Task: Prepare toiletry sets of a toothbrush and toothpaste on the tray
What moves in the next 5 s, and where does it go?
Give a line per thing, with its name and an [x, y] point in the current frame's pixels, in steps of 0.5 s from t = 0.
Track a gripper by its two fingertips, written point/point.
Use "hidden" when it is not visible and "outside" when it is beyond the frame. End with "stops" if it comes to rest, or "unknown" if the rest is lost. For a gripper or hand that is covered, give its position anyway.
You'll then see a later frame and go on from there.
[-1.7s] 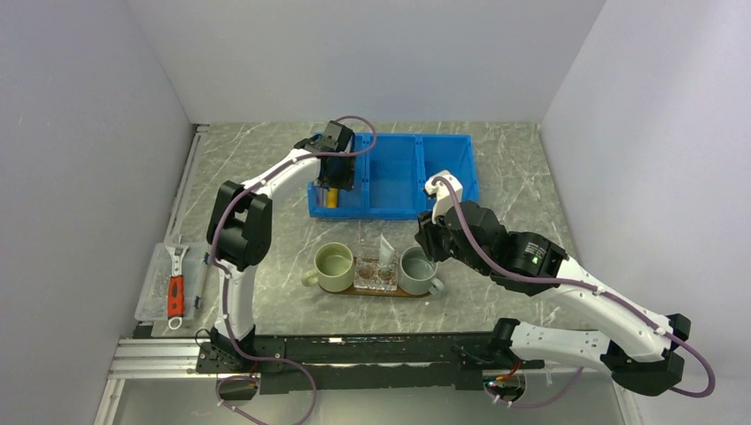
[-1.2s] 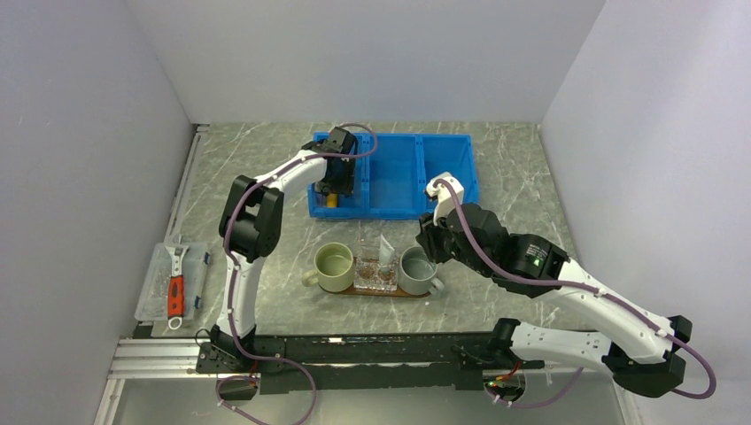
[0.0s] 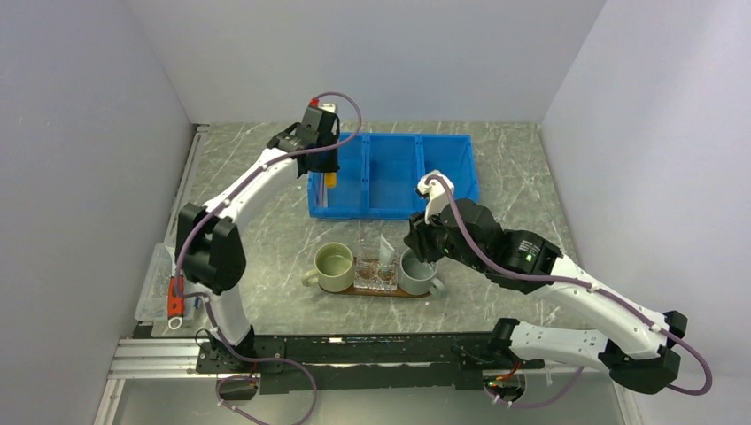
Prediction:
yellow toothpaste tube: [332, 169] [329, 170] [327, 174] [324, 178] [324, 183] [324, 186] [327, 190] [340, 203] [344, 233] [338, 271] [331, 284]
robot's left gripper: [327, 166]/[334, 167] [323, 168]/[331, 167] [319, 177]/[326, 175] [322, 191]/[328, 190] [322, 196]/[328, 195] [322, 196]/[328, 194] [319, 197]/[335, 193] [314, 195]/[335, 195] [314, 191]/[331, 202] [304, 216]/[316, 245] [306, 250]/[306, 287]
robot's right gripper: [406, 239]/[415, 233] [368, 227]/[386, 218] [339, 214]/[360, 207] [318, 212]/[338, 207] [315, 210]/[329, 207] [317, 210]/[325, 209] [318, 213]/[326, 211] [340, 226]/[347, 222] [353, 257]/[358, 250] [359, 293]/[359, 283] [358, 302]/[354, 292]

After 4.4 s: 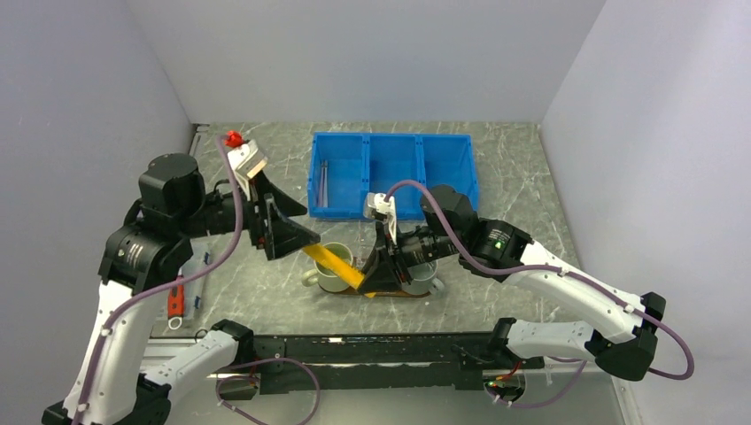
yellow toothpaste tube: [339, 269] [332, 284] [327, 283] [328, 284] [331, 280] [334, 259] [334, 248] [335, 245] [335, 244] [338, 240] [339, 238]
robot's left gripper: [306, 211]/[319, 237] [305, 248]/[306, 285] [306, 262]/[304, 287] [308, 268]/[307, 279] [309, 272]/[309, 272] [315, 248]/[315, 248] [322, 236]/[322, 236] [325, 235]/[325, 235] [326, 235]/[326, 235] [327, 228]/[331, 232] [328, 227]/[330, 229]
robot's right gripper: [358, 288]/[358, 279] [358, 302]/[355, 292] [352, 301]/[348, 292] [352, 301]/[348, 292] [353, 300]/[349, 290] [365, 278]/[367, 257] [359, 263]/[366, 237] [333, 278]/[341, 246] [338, 258]/[342, 245] [342, 252]/[346, 242] [343, 250]/[347, 241]

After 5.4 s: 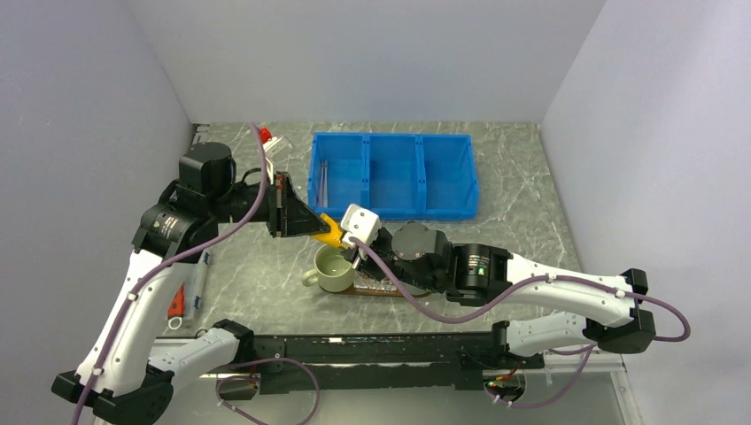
yellow toothpaste tube: [340, 238] [340, 240] [344, 243] [351, 238] [359, 232] [364, 236] [367, 242] [370, 246] [369, 252] stops
robot's left gripper: [329, 227]/[329, 227] [323, 222]/[323, 222] [335, 233]/[335, 233] [345, 230]/[345, 230] [358, 225]/[358, 225] [364, 228]/[364, 228] [364, 234]/[364, 234] [369, 236]/[369, 236] [372, 240]/[372, 240] [369, 245]/[369, 245] [371, 246]/[371, 246]
robot's right gripper: [343, 250]/[348, 240] [350, 257]/[366, 231] [384, 245]/[408, 226] [415, 236]/[442, 227] [427, 237]/[455, 233] [426, 240]/[454, 236] stops

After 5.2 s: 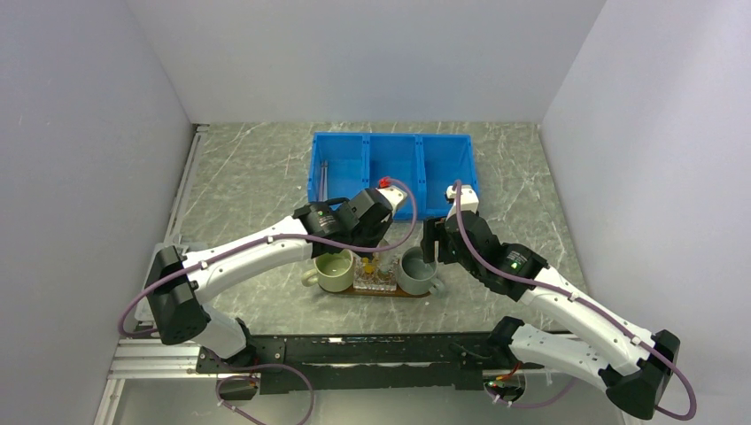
robot's left gripper: [371, 246]/[371, 246] [370, 244]/[375, 247] [364, 238]/[374, 245] [353, 217]/[372, 230] [333, 186]/[360, 199] [328, 170]/[356, 179] [337, 172]/[356, 177] [327, 181]/[343, 184] [325, 186]/[341, 188] [319, 184]/[332, 186] [318, 178]/[318, 178]

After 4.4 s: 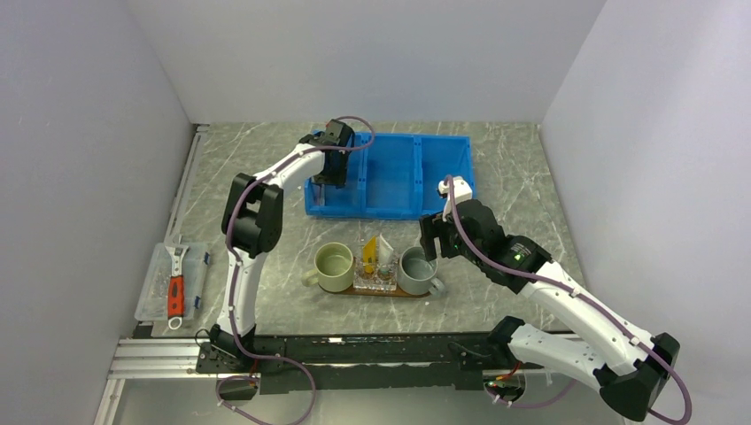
light blue toothbrush: [324, 184] [324, 184] [324, 184] [324, 184] [324, 184] [338, 184] stops
pink toothbrush: [319, 184] [319, 184] [319, 184] [320, 184] [320, 184] [335, 184] stops
robot's left gripper: [321, 185]/[336, 187] [319, 180]/[319, 180] [319, 181]/[319, 181] [319, 184]/[319, 184] [320, 186]/[320, 186] [335, 188]/[335, 188] [336, 189]/[336, 189] [339, 184]/[346, 185] stops

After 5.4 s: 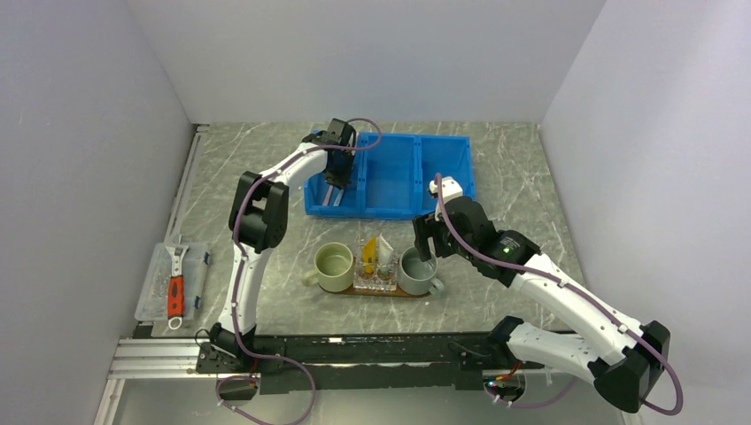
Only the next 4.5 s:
light blue toothbrush: [341, 186] [338, 186] [333, 180] [334, 178] [337, 197] [336, 234] [336, 265] stops
robot's left gripper: [343, 188]/[345, 189] [342, 189]/[342, 189] [335, 168]/[335, 168] [335, 171]/[335, 171] [336, 206]/[336, 206] [332, 255]/[332, 255] [331, 270]/[331, 270] stops
robot's right gripper: [417, 243]/[445, 232] [415, 240]/[443, 230] [411, 233]/[439, 222] [409, 229]/[436, 217] [396, 234]/[418, 217] [379, 252]/[390, 231] [365, 252]/[369, 232] [357, 246]/[358, 229] [354, 241]/[355, 228] [352, 241]/[353, 232]

